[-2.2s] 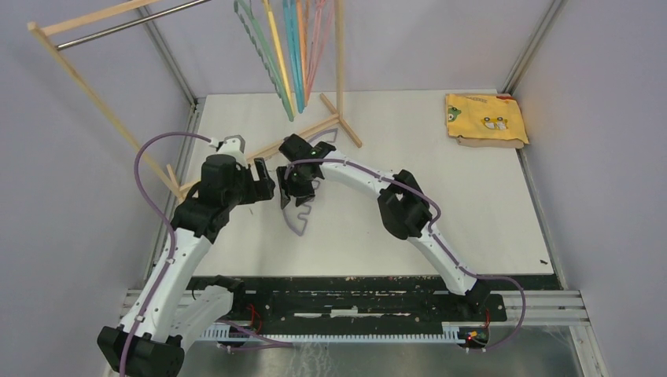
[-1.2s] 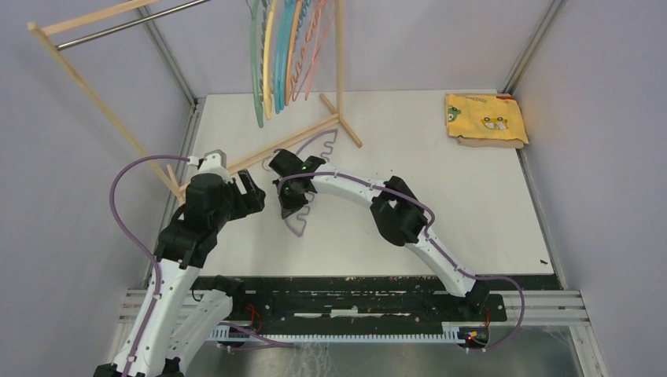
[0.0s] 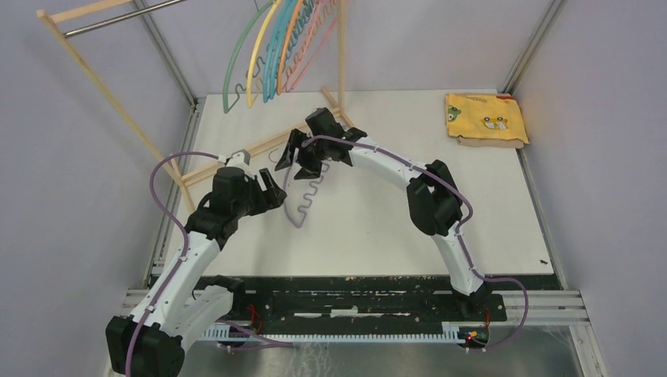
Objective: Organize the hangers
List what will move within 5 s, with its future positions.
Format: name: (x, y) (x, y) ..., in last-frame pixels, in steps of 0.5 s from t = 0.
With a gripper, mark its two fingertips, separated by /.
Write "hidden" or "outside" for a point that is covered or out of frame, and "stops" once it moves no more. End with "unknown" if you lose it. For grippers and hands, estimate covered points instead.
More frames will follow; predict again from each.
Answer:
purple hanger: (305, 175) (305, 175) (305, 175) (305, 175) (305, 176) (307, 177) (315, 185) (327, 196) (331, 201) stops
robot's left gripper: (263, 200)/(285, 194) (265, 197)/(286, 191) (267, 198)/(287, 192) (268, 198)/(288, 192) (268, 199)/(288, 193) (268, 199)/(288, 193) (268, 198)/(288, 193) (273, 197)/(290, 192) (290, 207)/(304, 202) (294, 208)/(309, 202) (294, 210)/(309, 205)
robot's right gripper: (277, 168)/(295, 177) (315, 176)/(333, 176) (323, 180)/(339, 178) (320, 177)/(335, 176) (316, 175)/(330, 174) (326, 177)/(330, 176) (336, 181)/(336, 181) (346, 196)/(359, 193) (325, 171)/(344, 168) (320, 175)/(336, 174) (317, 170)/(331, 170)

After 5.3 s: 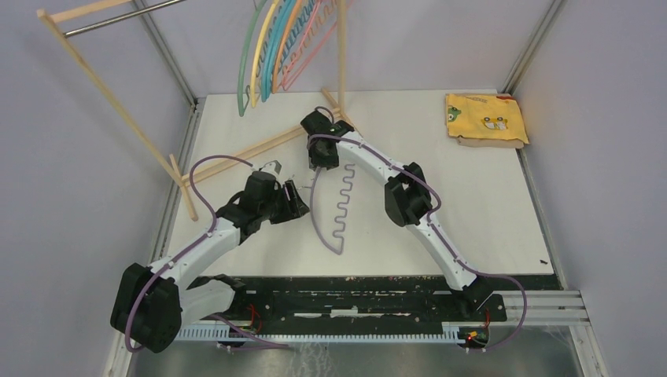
purple hanger: (331, 201) (332, 196) (333, 192) (318, 193) (312, 188) (294, 174) (247, 148) (199, 103) (171, 56) (195, 45) (210, 53)
robot's left gripper: (293, 213)/(308, 209) (290, 212)/(306, 209) (293, 207)/(308, 204) (293, 208)/(309, 204) (299, 217)/(315, 214) (309, 221)/(310, 221) (263, 194)/(264, 194) (233, 175)/(234, 174) (210, 132)/(211, 132) (217, 114)/(218, 114) (222, 111)/(229, 109)
robot's right gripper: (315, 169)/(327, 168) (320, 170)/(320, 170) (314, 166)/(314, 166) (307, 158)/(307, 158) (308, 151)/(308, 151) (306, 142)/(307, 144) (330, 148)/(351, 161) (353, 169)/(380, 171) (358, 167)/(385, 167) stops

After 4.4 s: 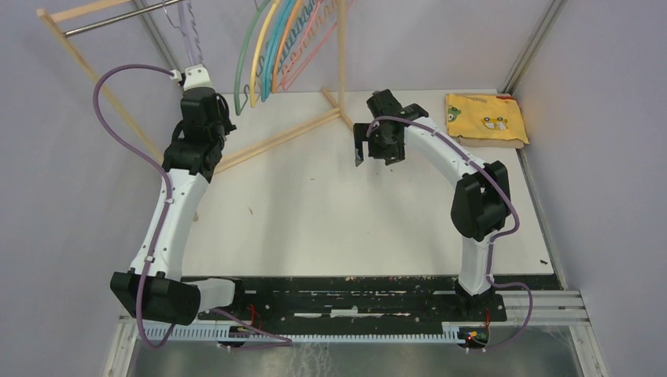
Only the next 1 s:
purple hanger: (193, 44) (208, 52) (212, 62)
robot's left gripper: (217, 115)/(218, 115) (222, 110)/(225, 109) (218, 131)/(249, 125)

